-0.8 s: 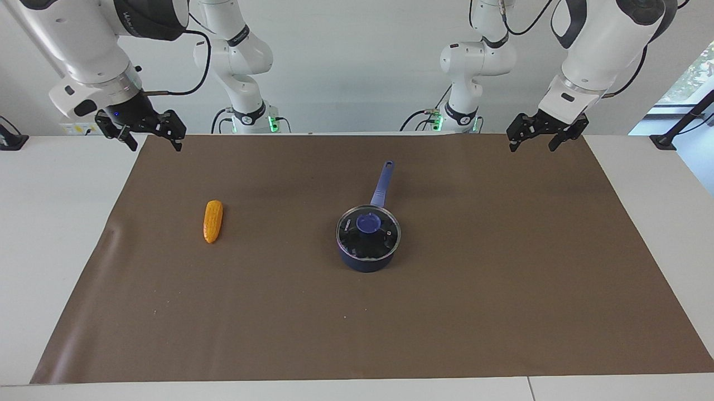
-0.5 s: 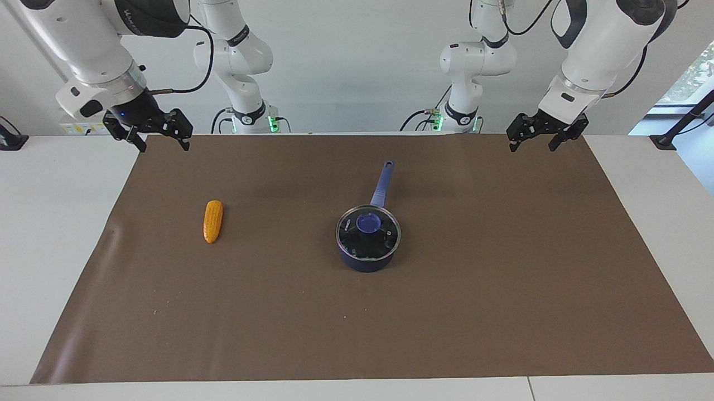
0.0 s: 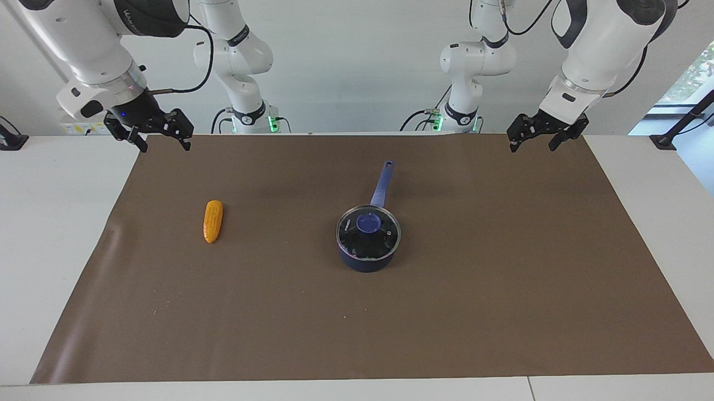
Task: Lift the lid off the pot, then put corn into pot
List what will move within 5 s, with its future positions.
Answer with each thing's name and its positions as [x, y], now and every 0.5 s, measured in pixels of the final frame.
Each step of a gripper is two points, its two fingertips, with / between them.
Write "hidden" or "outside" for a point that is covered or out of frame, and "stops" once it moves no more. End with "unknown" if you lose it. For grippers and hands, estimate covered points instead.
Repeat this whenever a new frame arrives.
yellow corn cob: [213, 222] [213, 222] [213, 222] [213, 222] [213, 222] [213, 222] [214, 220] [214, 214] [224, 214] [234, 218] [256, 221]
glass lid with blue knob: [368, 232] [368, 232] [368, 232] [368, 232] [368, 232] [368, 232] [368, 232] [368, 232] [368, 232] [371, 226] [397, 219]
robot's left gripper: [515, 149]/[551, 148] [458, 159]/[494, 158] [364, 212]/[397, 206] [353, 223]/[386, 217] [352, 227]/[385, 222] [352, 230]/[384, 224] [353, 230]/[383, 225] [356, 230]/[381, 225] [356, 230]/[379, 226] [357, 225]/[380, 221] [397, 204]/[422, 200]
robot's right gripper: [146, 149]/[186, 148] [172, 180]/[209, 177] [196, 210]/[228, 207] [201, 215]/[230, 212] [201, 217]/[228, 215] [204, 217]/[226, 216] [210, 218]/[222, 217] [206, 208]/[220, 207] [222, 203]/[237, 202] [228, 208]/[243, 207] [259, 212]/[274, 211]

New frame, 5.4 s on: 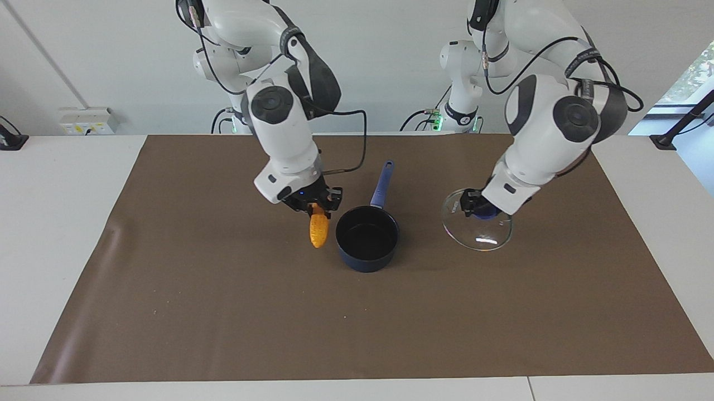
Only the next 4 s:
yellow corn cob: [319, 225] [336, 229] [353, 234] [363, 238] stops
glass lid with blue knob: [477, 219] [495, 225] [513, 231] stops
robot's left gripper: [467, 214]/[492, 213] [518, 229]/[540, 229] [517, 229]/[539, 230] [513, 229]/[534, 229] [510, 230]/[530, 229] [509, 230]/[532, 230] [516, 222]/[548, 222] [534, 172]/[571, 172] [515, 155]/[551, 155]
robot's right gripper: [311, 217]/[326, 216] [356, 223]/[370, 223] [354, 227]/[373, 226] [281, 220]/[318, 223] [164, 159]/[207, 160] [148, 155]/[191, 157] [136, 148]/[177, 151] [132, 149]/[172, 153] [125, 149]/[165, 153]

